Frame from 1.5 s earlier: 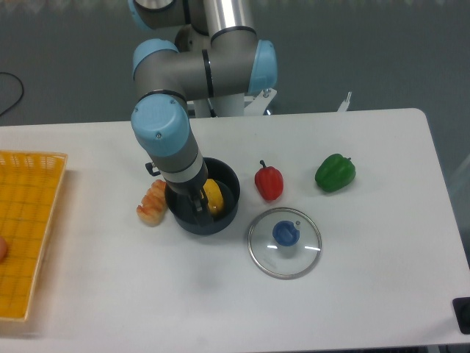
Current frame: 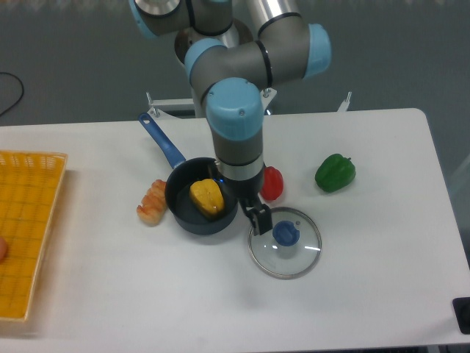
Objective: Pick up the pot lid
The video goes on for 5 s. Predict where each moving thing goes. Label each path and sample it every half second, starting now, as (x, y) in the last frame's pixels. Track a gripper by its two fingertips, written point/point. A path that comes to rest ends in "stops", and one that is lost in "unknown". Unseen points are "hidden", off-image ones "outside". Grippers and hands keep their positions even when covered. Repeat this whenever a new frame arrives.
gripper: (260, 230)/(237, 198) (281, 235)/(256, 205) (291, 245)/(271, 211) (291, 252)/(272, 219) (295, 253)/(276, 220) (297, 254)/(279, 221) (297, 253)/(278, 221) (295, 253)/(276, 220) (294, 251)/(278, 222) (293, 250)/(278, 225) (293, 249)/(280, 226)

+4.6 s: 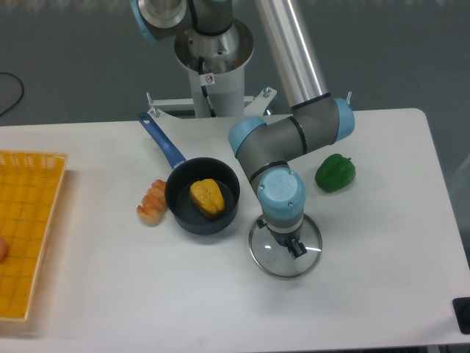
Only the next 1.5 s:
glass pot lid with blue knob: (286, 243) (286, 244) (281, 240) (269, 234)
gripper: (292, 249)/(279, 225) (293, 249)/(280, 226) (289, 244)/(276, 221) (276, 236)/(264, 212)

